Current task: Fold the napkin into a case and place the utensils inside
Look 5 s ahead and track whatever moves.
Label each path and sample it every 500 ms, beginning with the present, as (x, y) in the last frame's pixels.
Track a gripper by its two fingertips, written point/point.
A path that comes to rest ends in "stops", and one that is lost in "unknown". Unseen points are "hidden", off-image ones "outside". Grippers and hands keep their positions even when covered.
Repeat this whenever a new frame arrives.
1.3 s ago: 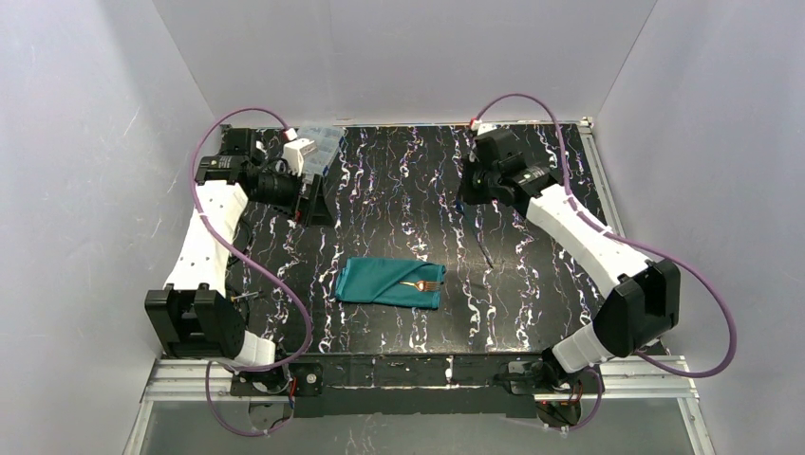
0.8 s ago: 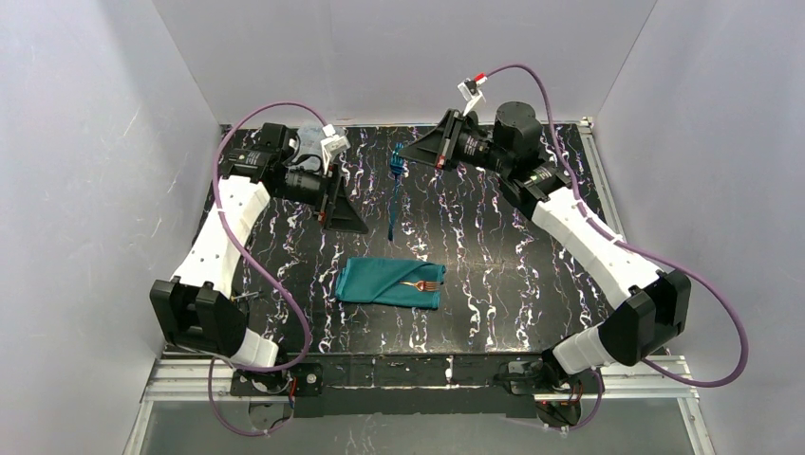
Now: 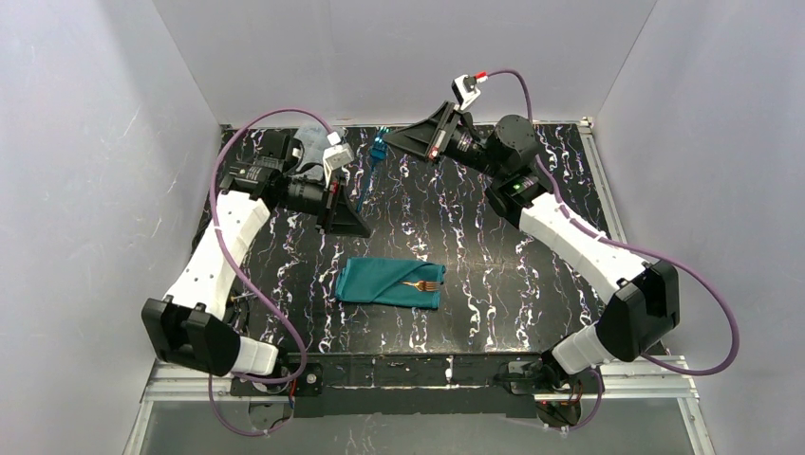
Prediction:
blue fork: (370, 170) hidden (347, 206) (345, 205) (342, 203) (358, 205) (383, 220) (421, 288) (435, 307) (429, 303) (422, 299)
robot's left gripper: (370, 233)/(370, 233) (337, 217)/(337, 217) (311, 182)/(311, 182) (312, 157)/(312, 157) (314, 156)/(314, 156) (309, 147)/(312, 169) (293, 166)/(311, 203) (313, 253)/(334, 269) (329, 270)/(349, 281) (336, 275)/(350, 281) (340, 278)/(348, 282)
robot's right gripper: (384, 135)/(384, 135) (377, 143)/(386, 158) (385, 182)/(405, 198) (369, 219)/(382, 232) (368, 224)/(370, 226) (375, 232)/(375, 232) (420, 240)/(420, 240) (462, 308)/(462, 308) (470, 320)/(470, 320) (465, 315)/(465, 315) (457, 309)/(457, 309)

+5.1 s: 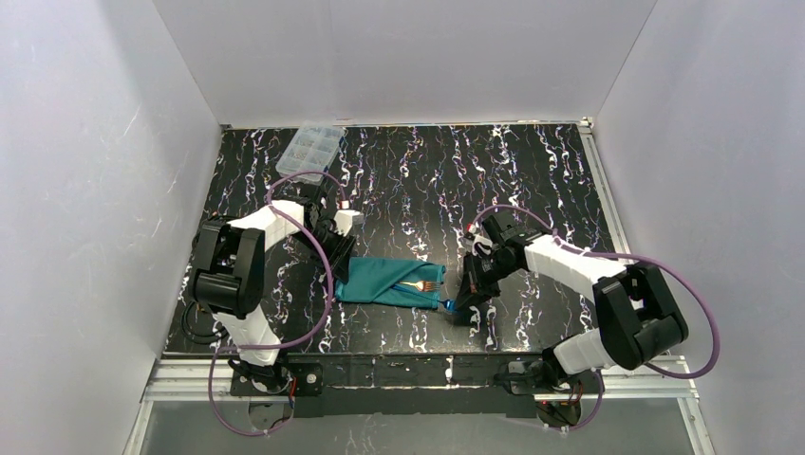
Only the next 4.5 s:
blue fork: (420, 298) (408, 293) (399, 287) (393, 281) stops
robot's left gripper: (341, 279)/(348, 282) (344, 282)/(348, 284) (344, 283)/(347, 284) (343, 285)/(346, 286) (341, 286)/(345, 288) (321, 255)/(345, 265) (278, 227)/(307, 230) (296, 246)/(323, 250) (287, 227)/(316, 229) (286, 231)/(316, 232)
robot's right gripper: (455, 307)/(455, 307) (441, 298)/(441, 298) (427, 292)/(427, 292) (420, 285)/(435, 287) (419, 273)/(436, 274) (435, 243)/(465, 243) (508, 223)/(543, 231) (530, 219)/(563, 230) (539, 208)/(573, 220) (538, 228)/(572, 238)

